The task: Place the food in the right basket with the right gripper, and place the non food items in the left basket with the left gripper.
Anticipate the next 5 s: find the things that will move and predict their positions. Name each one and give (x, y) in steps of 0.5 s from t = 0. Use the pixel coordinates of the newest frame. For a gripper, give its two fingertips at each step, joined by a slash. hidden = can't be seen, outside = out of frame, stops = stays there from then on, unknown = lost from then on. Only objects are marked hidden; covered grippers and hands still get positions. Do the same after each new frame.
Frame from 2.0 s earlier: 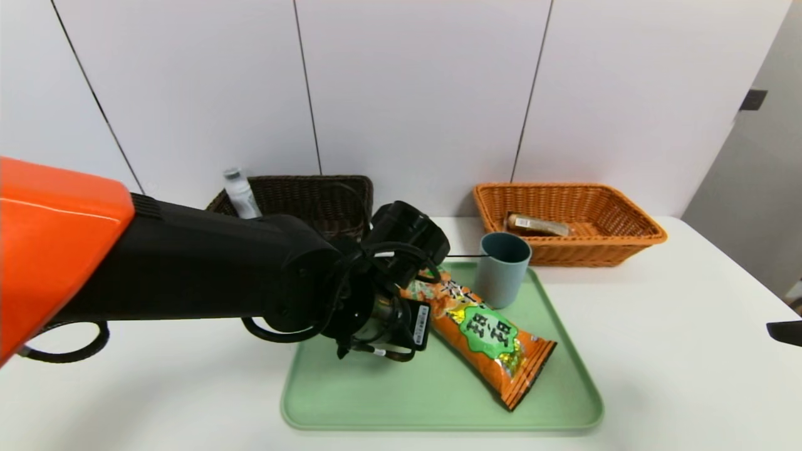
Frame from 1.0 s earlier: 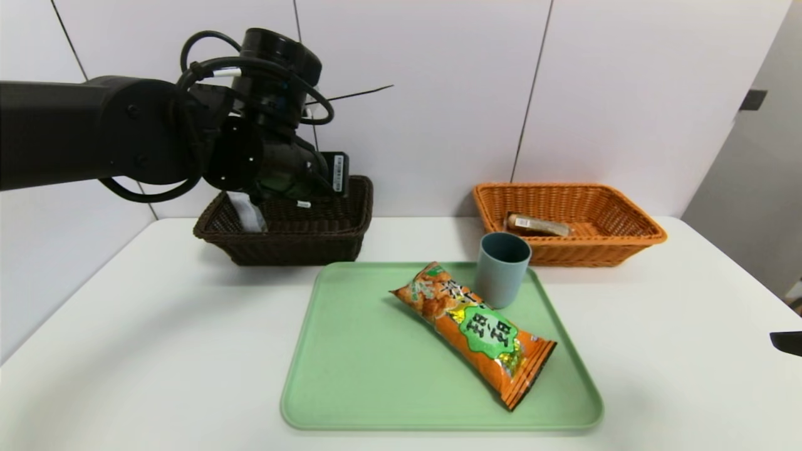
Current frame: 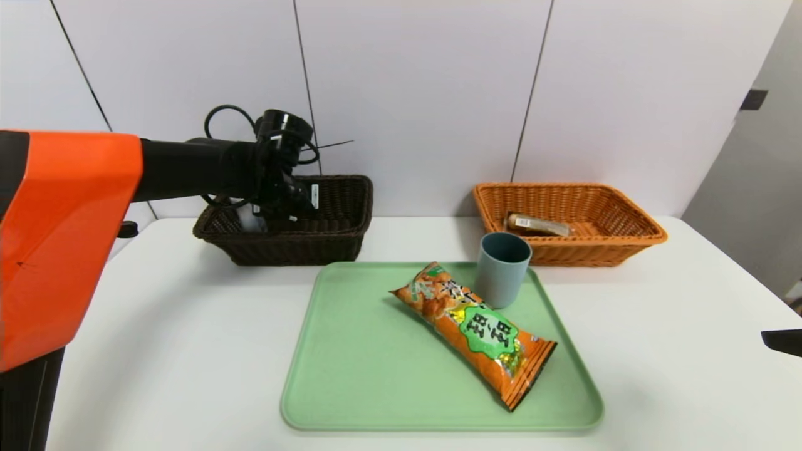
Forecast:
robot's left gripper: (291, 206)/(307, 205) (284, 210)/(312, 209) (270, 195)/(313, 192) (263, 176)/(321, 169) (248, 192)/(319, 183) (233, 252)/(314, 254) (225, 262)/(307, 268) stops
robot's right gripper: (783, 335)/outside (784, 335)/outside (786, 334)/outside (797, 328)/outside (793, 333)/outside (691, 376)/(736, 311) (549, 356)/(601, 307) (483, 350)/(535, 307) (460, 342)/(509, 302) (449, 345)/(497, 308) (456, 340)/(486, 317)

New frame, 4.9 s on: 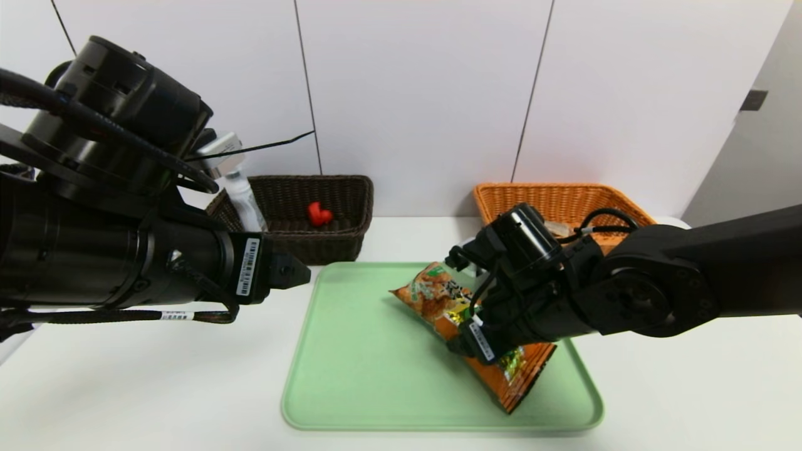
orange snack bag: (479, 333) (480, 328) (474, 327) (569, 273) (664, 219) (649, 193) (599, 194) (587, 199) (581, 205) (576, 210) (576, 210)
robot's left gripper: (222, 266)/(305, 271) (223, 265)/(305, 270) (221, 264)/(304, 268) (216, 259)/(300, 263) (216, 259)/(300, 262) (220, 256)/(303, 257) (220, 257)/(302, 258) (221, 257)/(303, 257) (222, 256)/(303, 256) (220, 251)/(302, 250) (225, 244)/(306, 243)
robot's right gripper: (451, 341)/(489, 312) (465, 332)/(477, 323) (462, 329)/(474, 316) (561, 293)/(570, 274) (684, 234)/(692, 215) (665, 202)/(672, 186) (611, 196)/(615, 183) (589, 206)/(592, 191) (583, 217)/(592, 179) (595, 206)/(620, 157) (645, 210)/(704, 163)

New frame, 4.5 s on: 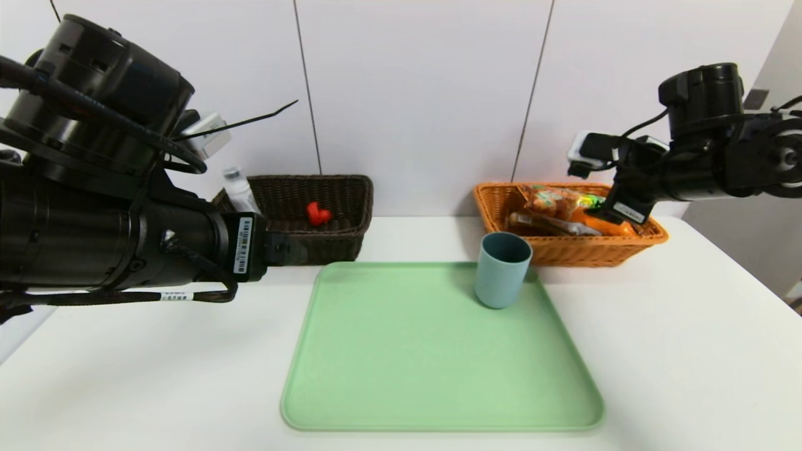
blue-grey cup: (503, 269) (503, 269) (503, 269) (503, 269) (503, 269) (503, 269) (503, 269) (503, 269) (504, 269) (506, 272) (479, 247)
robot's left gripper: (220, 252)/(302, 251) (224, 244)/(306, 243) (297, 215)/(369, 208) (385, 222)/(444, 237) (413, 238)/(462, 271) (429, 247)/(474, 280) (452, 249)/(500, 281) (479, 251)/(530, 284) (489, 247)/(541, 278) (497, 253)/(530, 273) (484, 237)/(518, 257)
robot's right gripper: (593, 206)/(617, 158) (640, 209)/(696, 162) (726, 248)/outside (774, 266)/outside (784, 268)/outside (785, 277)/outside (786, 279)/outside (787, 288)/outside (792, 288)/outside (791, 290)/outside (799, 292)/outside

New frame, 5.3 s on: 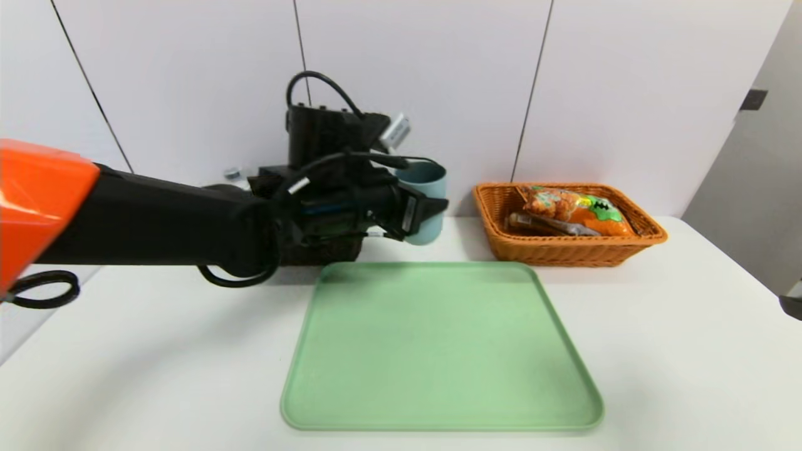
blue-grey cup: (419, 200) (366, 177) (336, 174) (337, 196) (338, 205) stops
robot's left gripper: (416, 188)/(448, 202) (334, 140)/(365, 147) (327, 162)/(355, 167) (331, 187)/(356, 191) (331, 193)/(361, 198) (313, 172)/(351, 176) (276, 125)/(323, 127) (180, 160)/(247, 162) (40, 283)/(132, 288) outside/(72, 385) outside
robot's right gripper: (801, 297)/outside outside outside (801, 318)/outside (794, 321)/outside (791, 320)/outside (801, 320)/outside outside outside outside outside

